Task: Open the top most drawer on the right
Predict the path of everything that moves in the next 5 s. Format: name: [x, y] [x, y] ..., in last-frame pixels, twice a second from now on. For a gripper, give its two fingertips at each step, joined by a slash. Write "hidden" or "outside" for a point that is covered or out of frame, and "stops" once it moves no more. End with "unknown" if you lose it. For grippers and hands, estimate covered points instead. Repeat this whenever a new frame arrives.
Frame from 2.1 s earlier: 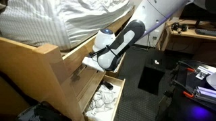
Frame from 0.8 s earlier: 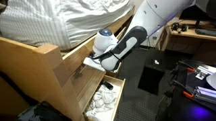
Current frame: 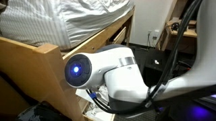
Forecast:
gripper: [112, 80]/[98, 75] [118, 68]/[107, 62] [134, 52]/[126, 46] [150, 45]/[146, 39] [145, 60]/[145, 54] [141, 61]/[143, 55] [138, 47]/[143, 44] [138, 46]/[144, 43] [135, 44]/[141, 44] [134, 44]/[140, 46] [129, 43]/[135, 47]

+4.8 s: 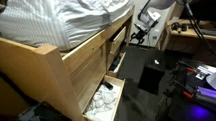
gripper: [131, 42]/[137, 46] [128, 43]/[134, 48] [124, 38]/[127, 44] [122, 35]/[125, 42] [120, 33]/[122, 40] [119, 38]/[122, 44] [116, 43]/[120, 48] [122, 43]/[127, 47] [123, 25]/[127, 32] [123, 28]/[127, 34] [123, 39]/[127, 44]

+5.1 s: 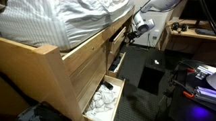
gripper: [123, 38]/[127, 44] [120, 37]/[124, 44] [119, 39]/[124, 44] [118, 37]/[122, 43] [116, 37]/[119, 43] [115, 41]/[119, 47] [115, 42]/[119, 47] [115, 35]/[118, 41] [116, 39]/[119, 44] [118, 45]/[122, 50] [116, 40]/[120, 46]

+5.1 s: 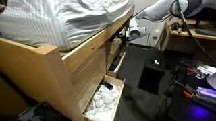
gripper: [116, 39]/[119, 45] [116, 39]/[119, 45] [116, 35]/[118, 41] [116, 32]/[119, 38] [115, 35]/[118, 42] [117, 39]/[120, 45] [117, 42]/[121, 48] [116, 36]/[119, 42] [115, 33]/[118, 40] [115, 33]/[118, 39] [115, 36]/[118, 42]

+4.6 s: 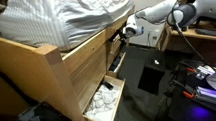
gripper: [115, 34]/[118, 40] [115, 36]/[118, 42] [115, 40]/[119, 46] [118, 39]/[122, 45] [125, 35]/[129, 39] [123, 37]/[127, 43] [123, 34]/[127, 40] [122, 34]/[126, 39] [120, 41]/[125, 47] [120, 41]/[124, 46] [118, 40]/[122, 45]

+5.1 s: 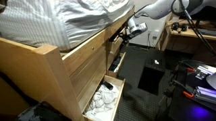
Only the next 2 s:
gripper: [117, 39]/[121, 44] [117, 39]/[121, 44] [115, 44]/[119, 50] [115, 46]/[120, 51] [118, 50]/[123, 55]

